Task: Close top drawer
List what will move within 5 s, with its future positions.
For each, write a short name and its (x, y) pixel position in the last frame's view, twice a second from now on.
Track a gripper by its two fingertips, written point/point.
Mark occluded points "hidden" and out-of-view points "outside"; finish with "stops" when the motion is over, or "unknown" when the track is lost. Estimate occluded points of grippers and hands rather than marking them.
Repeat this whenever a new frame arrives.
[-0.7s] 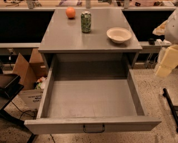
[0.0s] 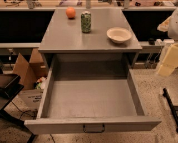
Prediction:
grey top drawer: (92, 92) (92, 92) (92, 92) (92, 92) (92, 92) (92, 91) (91, 89) (91, 87) (91, 84) (91, 81) (90, 78)
robot gripper: (157, 28)/(159, 30) (156, 71)/(157, 73) (154, 115)/(155, 117) (150, 127)/(151, 129) (145, 130)/(145, 134) (135, 124)/(135, 127) (132, 121)/(132, 123) (129, 117)/(129, 120) (126, 113)/(126, 115) (123, 109)/(123, 110) (120, 106)/(120, 108)

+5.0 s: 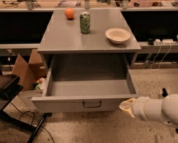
grey top drawer: (90, 78) (91, 74) (91, 71) (91, 68) (91, 66) (91, 63) (90, 61) (91, 59) (90, 59) (90, 59) (90, 58)
robot gripper: (120, 106)/(120, 108) (117, 101)/(117, 103) (115, 96)/(115, 97) (113, 90)/(113, 92) (111, 86)/(111, 87) (109, 82)/(109, 84) (108, 79)/(108, 80) (108, 77)/(108, 79) (107, 77)/(107, 79) (108, 76)/(107, 80) (110, 73)/(106, 82)

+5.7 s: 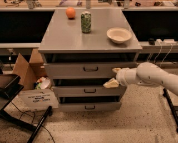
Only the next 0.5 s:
robot gripper: (112, 70)/(104, 85) (109, 79)/(107, 84)

